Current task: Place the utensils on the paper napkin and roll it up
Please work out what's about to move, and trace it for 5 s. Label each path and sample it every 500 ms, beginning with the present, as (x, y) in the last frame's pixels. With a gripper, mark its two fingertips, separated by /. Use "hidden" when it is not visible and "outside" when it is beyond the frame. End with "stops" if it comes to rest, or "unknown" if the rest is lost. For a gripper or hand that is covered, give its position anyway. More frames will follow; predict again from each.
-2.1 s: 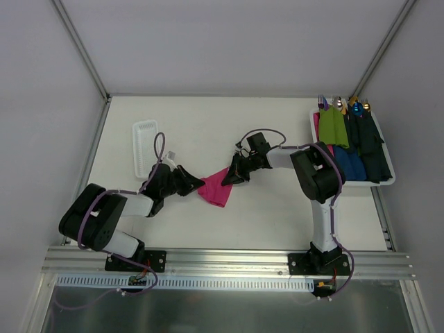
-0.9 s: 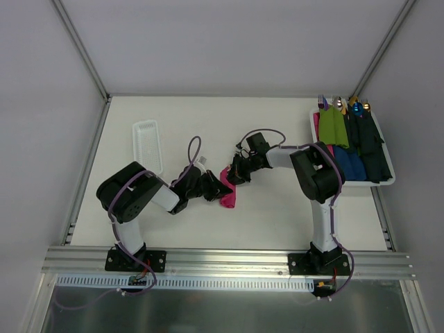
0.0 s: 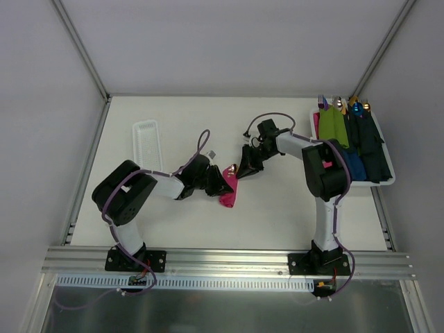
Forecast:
pink napkin with utensils inside: (228, 186) (226, 186) (223, 186) (221, 187) (222, 187) (224, 188) (225, 190) (225, 190) (224, 191) stops
robot's left gripper: (231, 191)/(231, 191) (227, 190)/(227, 189) (227, 190)/(228, 190) (224, 191)/(225, 191) (227, 191)/(228, 191) (235, 199)/(235, 199) (233, 200)/(233, 200) (231, 200)/(234, 199) (231, 200)/(235, 198) (229, 200)/(236, 198) (224, 189)/(231, 188)
robot's right gripper: (237, 177)/(237, 177) (231, 183)/(232, 184) (230, 182)/(230, 182) (227, 185)/(227, 185) (227, 186)/(227, 186) (227, 187)/(227, 187) (227, 187)/(228, 187) (240, 175)/(242, 176) (226, 175)/(227, 176) (222, 188)/(223, 188) (222, 189)/(223, 190)

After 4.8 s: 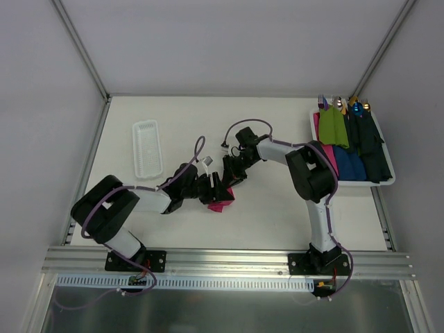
robot's left gripper: (225, 198)/(233, 197) (219, 186)/(223, 186) (223, 204)/(226, 205) (215, 206)/(222, 207) (222, 194)/(225, 194) (221, 202)/(222, 201) stops
robot's right gripper: (222, 189)/(223, 189) (222, 190)/(223, 190) (222, 190)/(223, 190) (222, 190)/(223, 190) (222, 190)/(223, 190) (222, 190)/(223, 190) (221, 186)/(225, 186) (234, 176)/(241, 176) (226, 182)/(234, 185) (226, 185)/(228, 186) (225, 186)/(225, 186)

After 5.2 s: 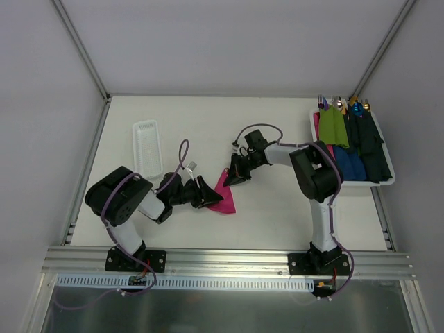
pink napkin with utensils inside: (223, 194) (222, 191) (220, 187) (220, 190) (221, 194) (223, 189) (218, 172) stops
robot's left gripper: (219, 199)/(223, 197) (202, 180)/(210, 179) (203, 188)/(210, 186) (213, 186)/(217, 187) (216, 189)/(218, 190) (219, 185)/(220, 185) (212, 165)/(213, 165) (212, 164)/(212, 164) (212, 164)/(213, 164) (211, 162)/(213, 162) (212, 161)/(215, 161)
robot's right gripper: (224, 185)/(224, 185) (224, 182)/(224, 182) (222, 176)/(222, 176) (220, 178)/(220, 178) (220, 181)/(220, 181) (217, 177)/(219, 176) (220, 164)/(228, 160) (214, 173)/(223, 168) (216, 175)/(216, 175) stops

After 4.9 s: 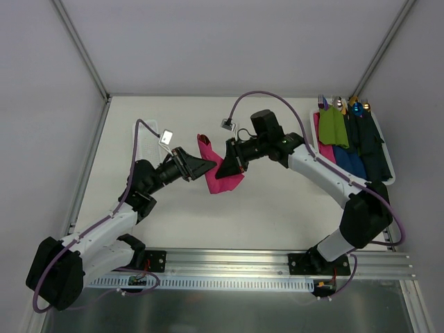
pink napkin with utensils inside: (219, 169) (219, 174) (219, 175) (215, 171) (199, 157) (192, 153) (192, 153) (191, 154) stops
robot's left gripper: (212, 161)/(215, 161) (212, 161)/(215, 161) (218, 162)/(220, 162) (219, 161)/(219, 161) (195, 142)/(195, 142) (190, 141)/(190, 141) (190, 139)/(190, 139) (193, 141)/(193, 141) (198, 142)/(198, 142) (201, 143)/(201, 143) (194, 140)/(199, 140)
robot's right gripper: (216, 177)/(216, 177) (216, 181)/(216, 181) (216, 182)/(216, 182) (216, 182)/(217, 180) (243, 146)/(246, 144) (210, 154)/(214, 148) (199, 165)/(207, 153) (195, 168)/(202, 156) (194, 168)/(199, 160) (195, 167)/(195, 166) (193, 168)/(193, 168)

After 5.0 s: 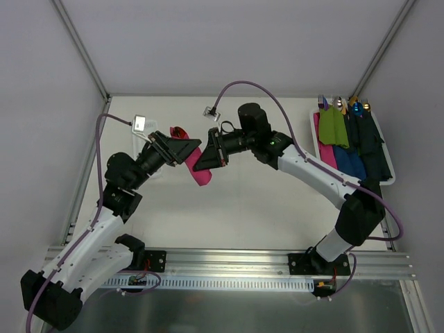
pink napkin with utensils inside: (192, 157) (209, 133) (284, 124) (343, 133) (338, 144) (327, 155) (327, 158) stops
robot's left gripper: (194, 140)/(199, 140) (187, 143)/(195, 145) (194, 155)/(207, 156) (194, 158)/(208, 160) (193, 161)/(207, 163) (192, 162)/(206, 163) (192, 161)/(206, 163) (192, 162)/(206, 163) (190, 162)/(205, 163) (181, 164)/(200, 162) (173, 170)/(195, 167)
robot's right gripper: (193, 168)/(193, 168) (207, 145)/(207, 145) (282, 135)/(282, 135) (344, 142)/(344, 142) (336, 154)/(336, 154) (326, 163)/(326, 163) (326, 166)/(326, 166) (326, 167)/(326, 168) (329, 166)/(334, 170) (334, 151)/(348, 154) (271, 159)/(286, 148)

